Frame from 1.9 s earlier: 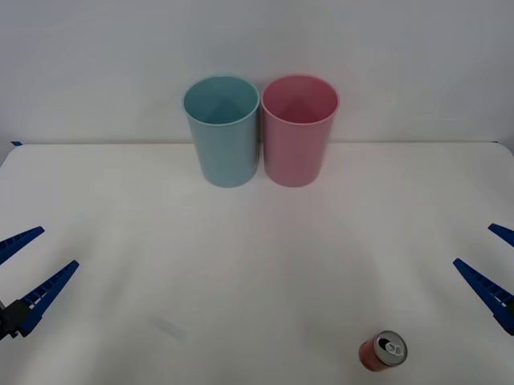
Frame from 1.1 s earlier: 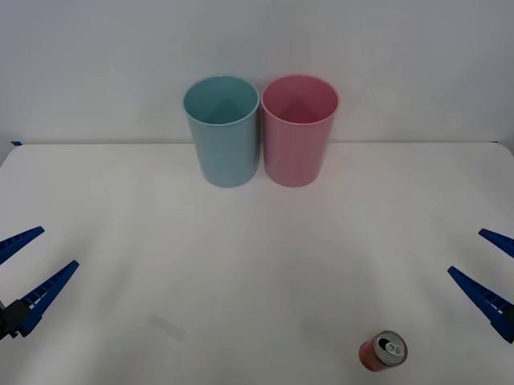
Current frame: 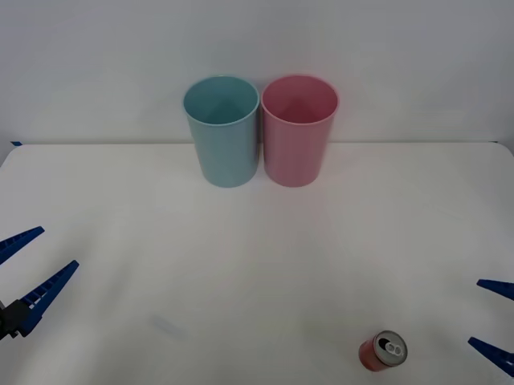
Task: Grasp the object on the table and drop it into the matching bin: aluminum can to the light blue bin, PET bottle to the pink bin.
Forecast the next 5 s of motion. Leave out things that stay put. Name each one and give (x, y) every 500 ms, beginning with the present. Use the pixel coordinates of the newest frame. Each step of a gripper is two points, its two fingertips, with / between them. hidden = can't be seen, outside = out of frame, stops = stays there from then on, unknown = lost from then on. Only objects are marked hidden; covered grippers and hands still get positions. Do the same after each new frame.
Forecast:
robot's right gripper: (476, 339)/(482, 286) (455, 364)/(460, 304) outside/(447, 323) outside/(431, 332) outside/(425, 344) outside/(415, 347) outside/(397, 336) (366, 379)/(383, 326) (359, 375)/(377, 323) (364, 363)/(373, 335) (368, 351)/(369, 347)

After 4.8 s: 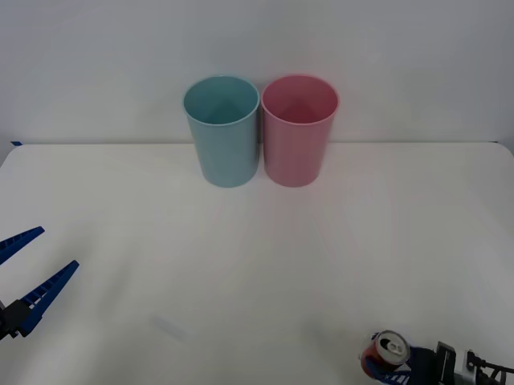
red aluminum can: (385, 355) (387, 344) (389, 331) (389, 299) (386, 260) (375, 219) (345, 170) (309, 127) (274, 84) (245, 54) (231, 51)
robot's right gripper: (367, 352)/(369, 346) (368, 347)/(370, 343) (372, 329)/(373, 325) (371, 295)/(373, 292) (368, 254)/(370, 250) (358, 211)/(361, 208) (326, 163)/(329, 160) (294, 112)/(297, 109) (254, 68)/(257, 66) (224, 45)/(228, 44) (205, 41)/(208, 40)

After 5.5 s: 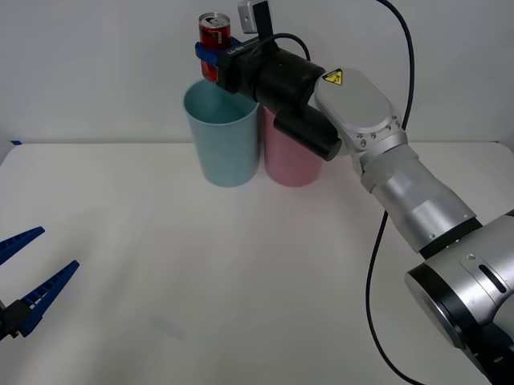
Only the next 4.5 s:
robot's right gripper: (202, 42)/(205, 40) (192, 44)/(218, 34) (182, 49)/(227, 30) (188, 49)/(232, 30) (210, 68)/(251, 42) (250, 109)/(288, 76) (308, 169)/(340, 125) (368, 227)/(400, 179) (419, 269)/(449, 219) (439, 283)/(472, 238)

